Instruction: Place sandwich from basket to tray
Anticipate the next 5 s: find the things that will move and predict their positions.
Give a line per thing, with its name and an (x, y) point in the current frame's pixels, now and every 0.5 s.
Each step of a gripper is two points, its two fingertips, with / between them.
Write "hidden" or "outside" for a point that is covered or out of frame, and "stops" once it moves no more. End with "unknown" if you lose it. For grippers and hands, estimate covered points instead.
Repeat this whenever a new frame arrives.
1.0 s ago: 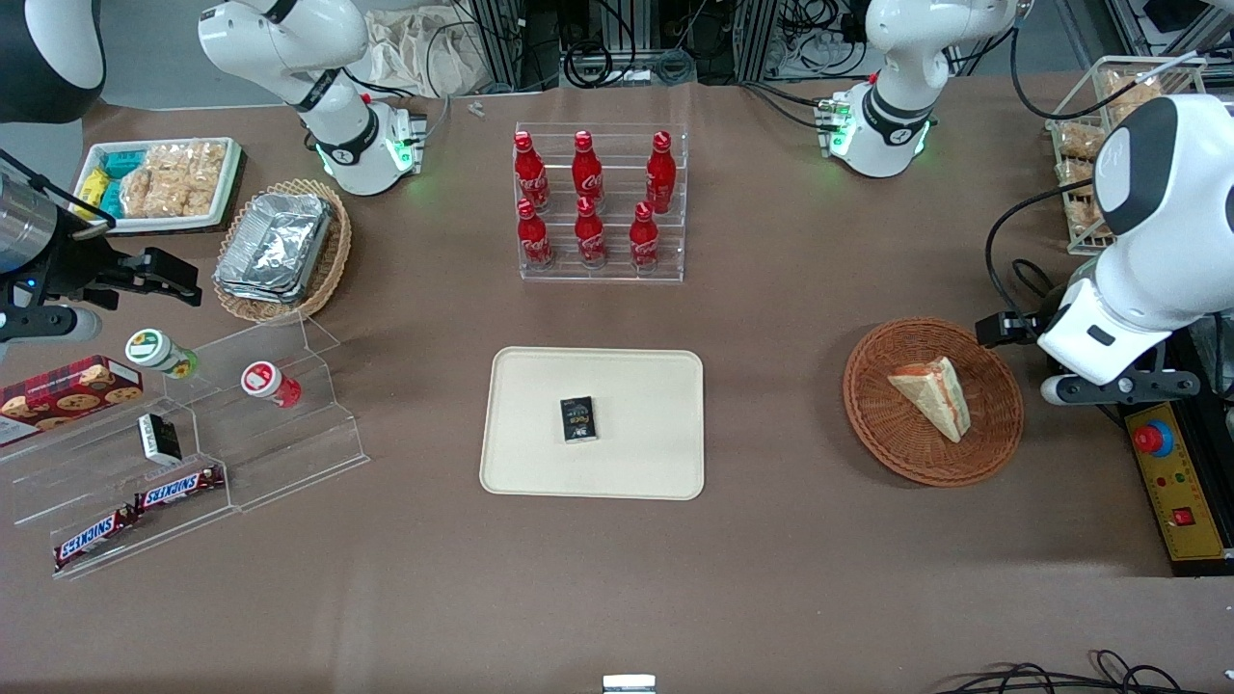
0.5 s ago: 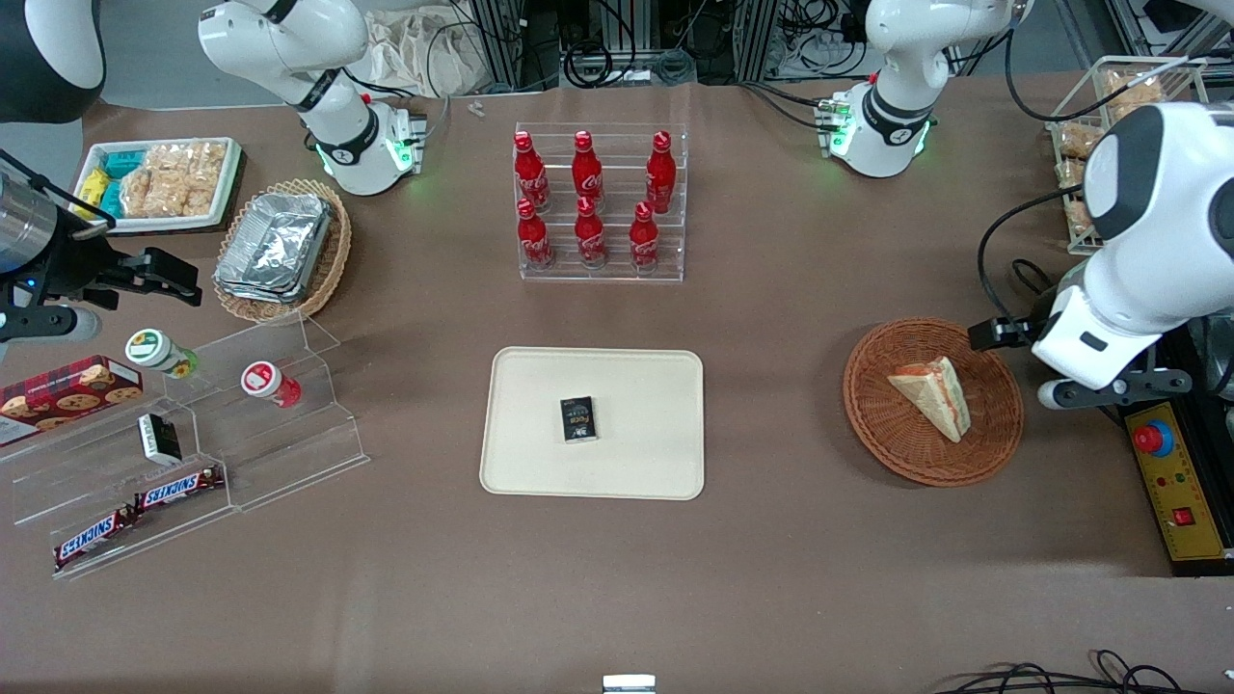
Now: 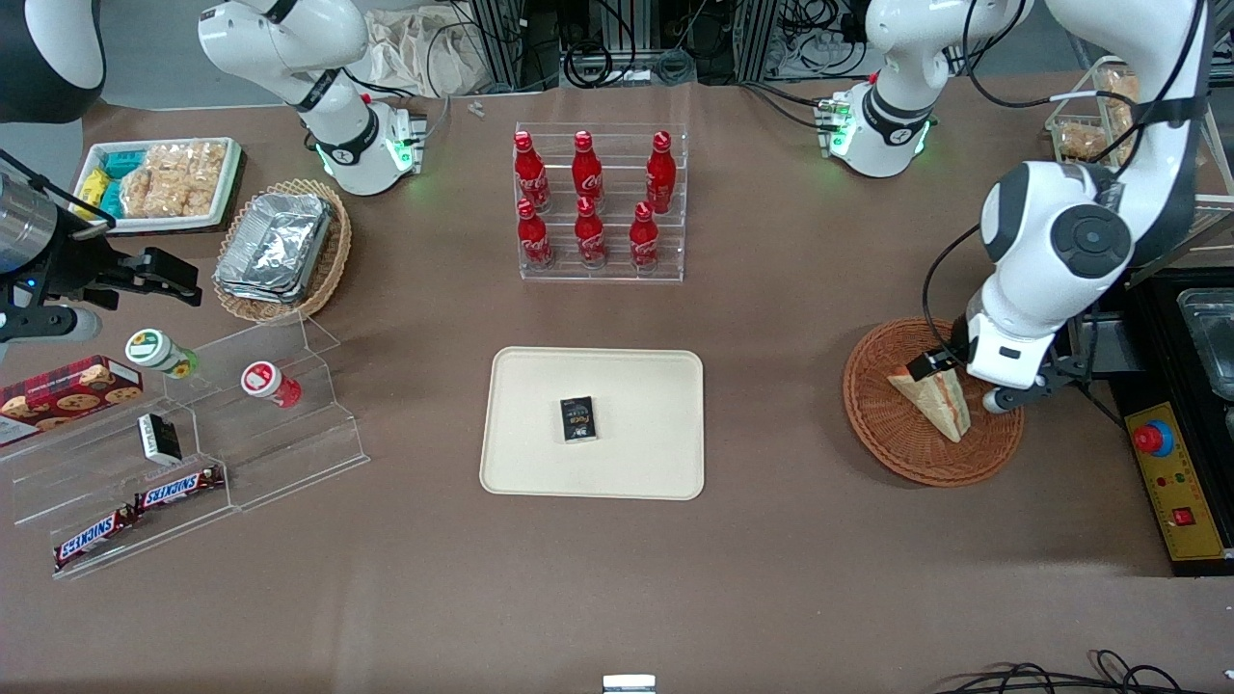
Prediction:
gripper: (924, 385)/(975, 361) (939, 387)/(980, 360) (935, 393)/(971, 365) (964, 404)/(1004, 371) (939, 411)/(974, 380) (931, 406)/(957, 382) (939, 400)/(946, 392) (965, 399)/(974, 393) (902, 384)/(914, 382) (751, 384)/(763, 384) (685, 410)/(695, 411)

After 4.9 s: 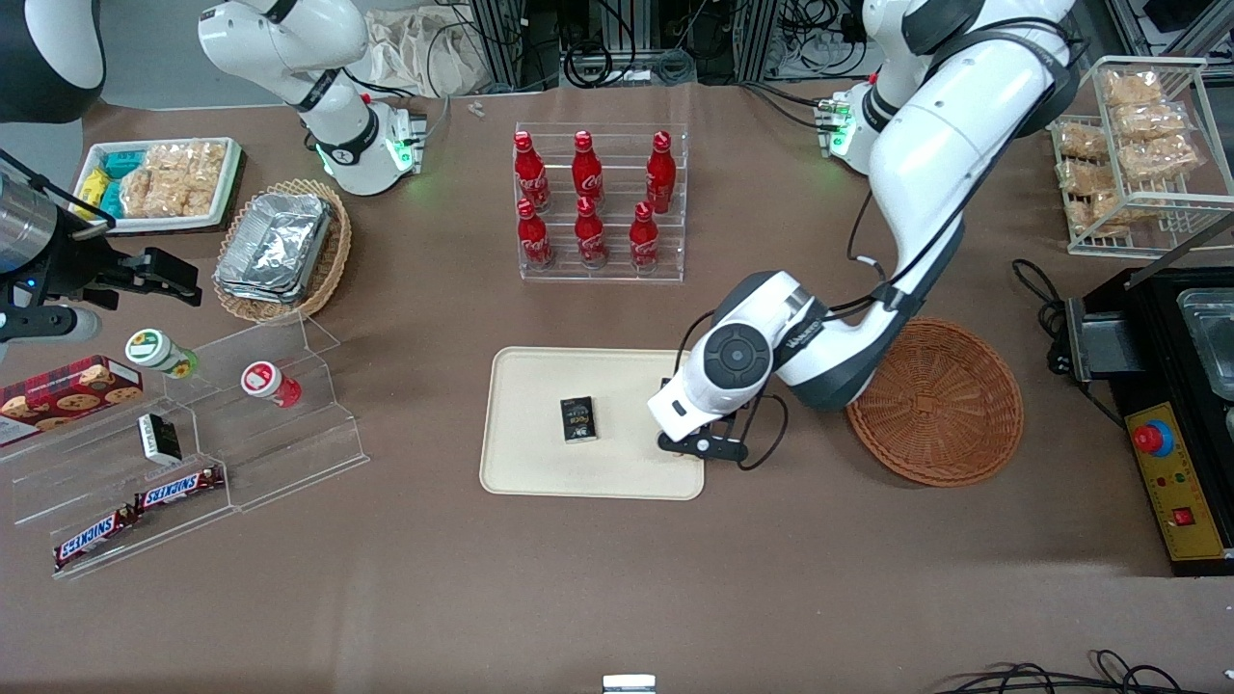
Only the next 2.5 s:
gripper: (690, 406)/(700, 408) (674, 422)/(684, 424) (668, 435)/(689, 436) (653, 436)/(706, 433) (808, 402)/(873, 397) (969, 338)/(1044, 332)

